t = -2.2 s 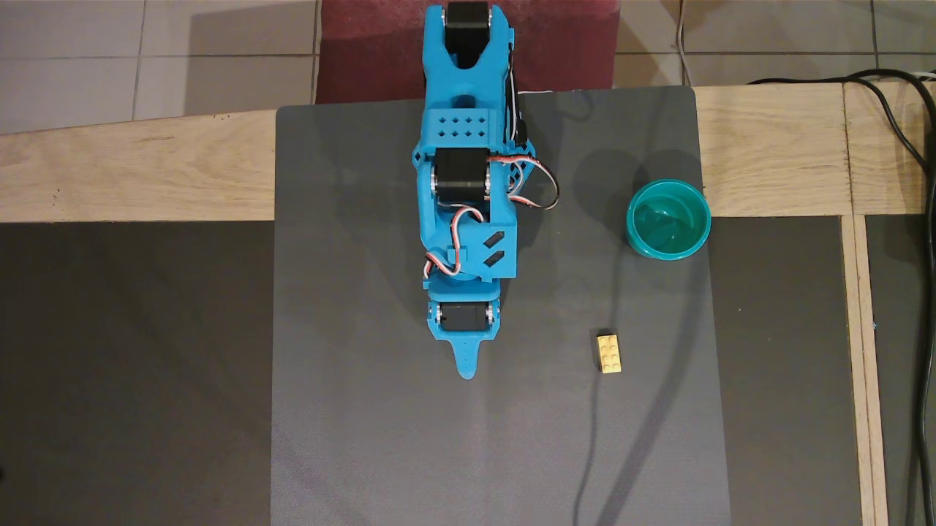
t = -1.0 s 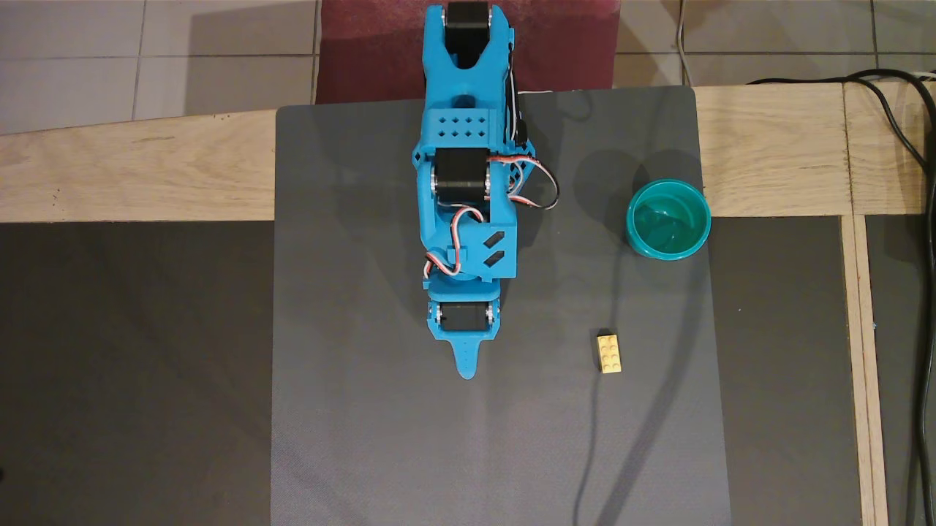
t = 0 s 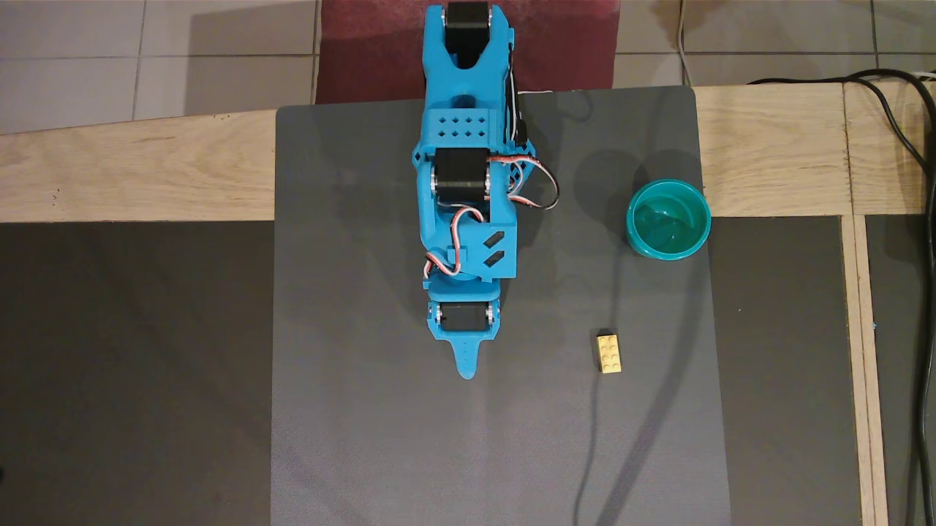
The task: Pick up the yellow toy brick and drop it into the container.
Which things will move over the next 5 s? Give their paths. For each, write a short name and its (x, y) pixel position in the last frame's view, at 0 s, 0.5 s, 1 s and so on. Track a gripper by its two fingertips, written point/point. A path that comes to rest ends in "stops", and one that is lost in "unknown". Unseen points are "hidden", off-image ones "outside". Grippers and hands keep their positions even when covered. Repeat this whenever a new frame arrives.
yellow toy brick: (608, 354) (608, 354) (608, 354) hidden (608, 354) (608, 354) hidden hidden hidden hidden (671, 237)
blue robot gripper: (467, 370)/(467, 377) (521, 352)/(525, 357) (576, 335)/(584, 338) (586, 344)/(595, 343) (599, 333)/(620, 331) (596, 337)/(643, 332) (593, 348)/(638, 342) (594, 353)/(631, 348) (597, 353)/(622, 349) (619, 328)/(638, 320) (655, 256)/(672, 242)

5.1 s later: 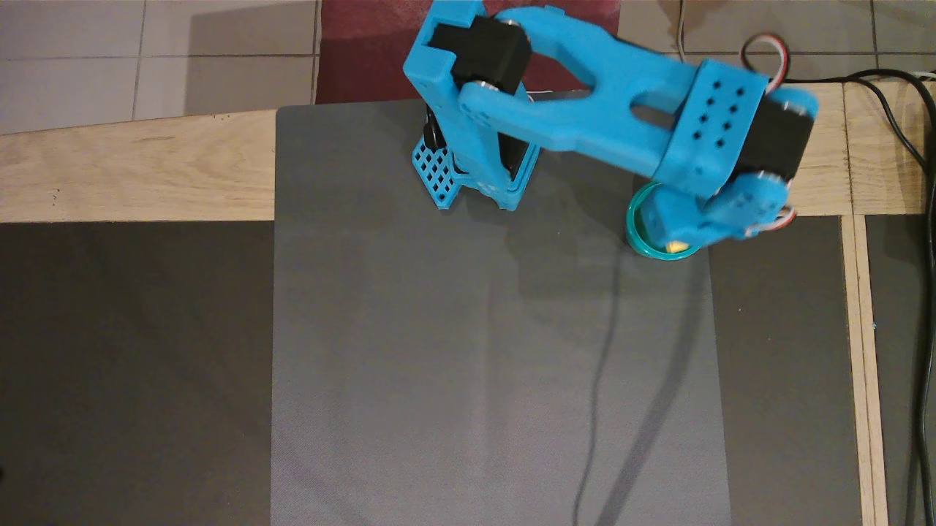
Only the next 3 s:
yellow toy brick: (671, 237) (664, 226) (654, 225) hidden (652, 226) stops
blue robot gripper: (663, 240)/(679, 225) (657, 225)/(682, 202) (660, 227)/(682, 204) (642, 317)/(653, 313) (482, 325)/(483, 332) (453, 341)/(453, 348) (459, 359)/(459, 367)

